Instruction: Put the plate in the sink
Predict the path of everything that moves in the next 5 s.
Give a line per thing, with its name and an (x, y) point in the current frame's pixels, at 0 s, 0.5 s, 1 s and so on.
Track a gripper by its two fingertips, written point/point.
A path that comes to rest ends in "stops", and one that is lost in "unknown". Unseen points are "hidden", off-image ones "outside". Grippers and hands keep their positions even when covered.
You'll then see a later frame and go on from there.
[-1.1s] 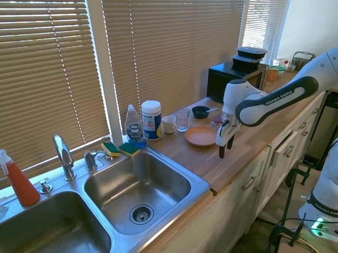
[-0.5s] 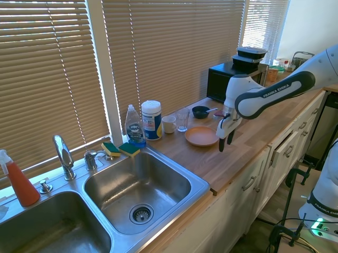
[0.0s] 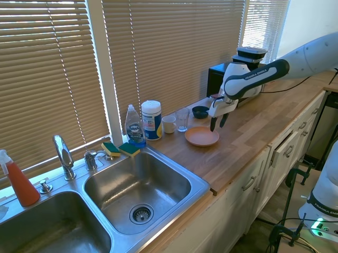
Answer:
orange plate: (202, 136) (202, 136) (202, 136) (201, 137) (200, 138) (199, 139) (198, 140) (191, 138) (175, 146) (157, 159) (144, 175)
gripper: (220, 127)/(211, 131) (216, 128)/(207, 130) (212, 133)/(204, 134) (210, 134)/(202, 135) (208, 135)/(204, 135) (207, 136)/(206, 136) (206, 137)/(206, 137) (199, 135)/(199, 135) (185, 138)/(185, 138) (174, 148)/(174, 148) (152, 167)/(152, 167)

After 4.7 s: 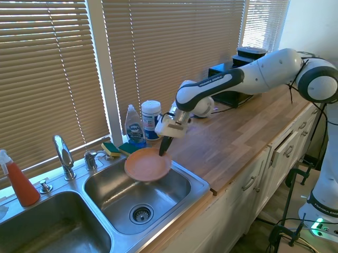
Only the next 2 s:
orange plate: (148, 164) (140, 184) (133, 203) (132, 208) (135, 215)
gripper: (163, 156)/(163, 156) (148, 177)/(148, 177) (146, 192)/(146, 192) (144, 195)/(144, 195) (142, 189)/(137, 191)

